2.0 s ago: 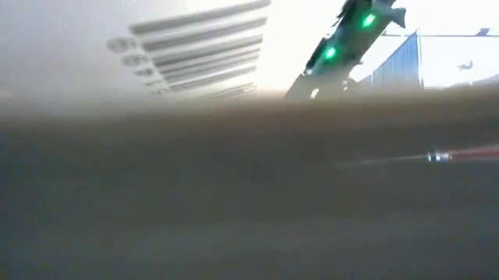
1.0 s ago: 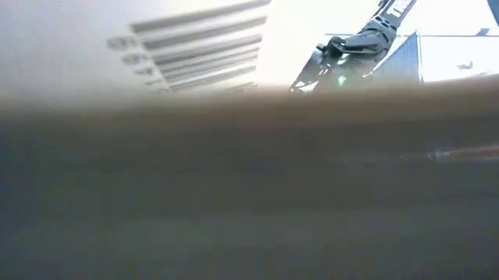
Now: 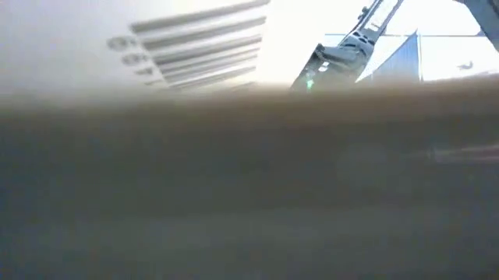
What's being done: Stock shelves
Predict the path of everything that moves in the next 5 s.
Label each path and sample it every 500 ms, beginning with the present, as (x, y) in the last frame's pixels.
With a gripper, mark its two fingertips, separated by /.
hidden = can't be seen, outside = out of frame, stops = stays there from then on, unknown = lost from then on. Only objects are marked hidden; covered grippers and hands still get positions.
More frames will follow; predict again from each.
black robot gripper: (261, 113)/(273, 117) (261, 113)/(273, 117) (273, 105)/(288, 109) (308, 56)/(318, 58) (344, 8)/(347, 6) (340, 38)/(343, 36) (413, 121)/(437, 124) (441, 159)/(460, 159) (441, 164)/(462, 164) (445, 167)/(465, 167) (443, 157)/(458, 158)

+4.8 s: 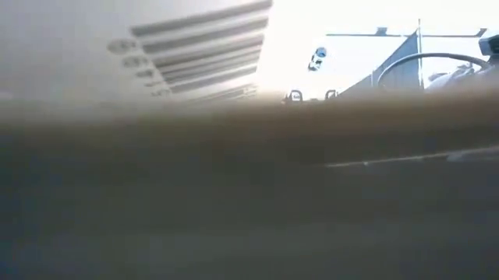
black robot gripper: (452, 167)/(468, 167) (430, 143)/(443, 145) (380, 91)/(389, 92) (325, 34)/(330, 33) outside outside outside outside outside outside (338, 22)/(341, 21)

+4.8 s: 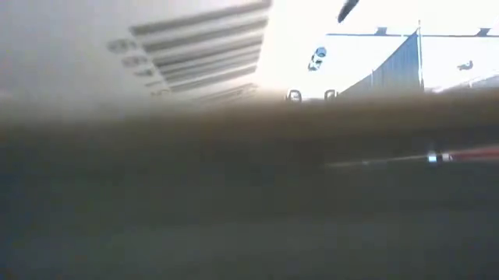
black robot gripper: (338, 22)/(341, 21) outside outside outside outside (409, 117)/(429, 121) outside outside outside outside (279, 116)/(294, 120)

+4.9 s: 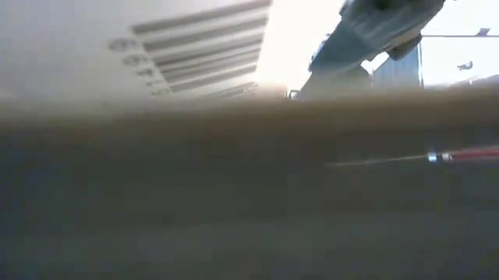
black robot gripper: (281, 121)/(296, 124) (271, 95)/(283, 101) (261, 70)/(269, 78) (269, 71)/(277, 79) (274, 96)/(281, 103) (281, 105)/(288, 113) outside outside outside outside outside

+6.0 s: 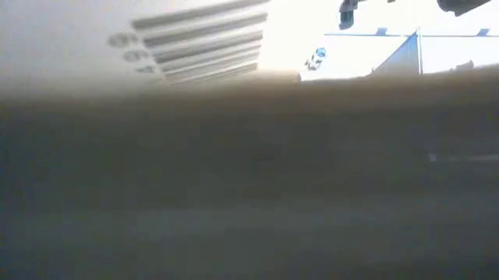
black robot gripper: outside outside (292, 31)/(300, 35) (280, 59)/(288, 63) (280, 63)/(288, 67) outside outside outside outside outside outside

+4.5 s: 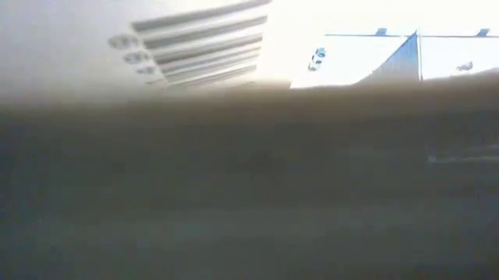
black robot gripper: outside outside outside (372, 58)/(391, 64) (351, 92)/(368, 95) (343, 103)/(361, 105) (348, 99)/(367, 101) (341, 96)/(362, 99) (334, 84)/(352, 89) (338, 49)/(351, 58) outside

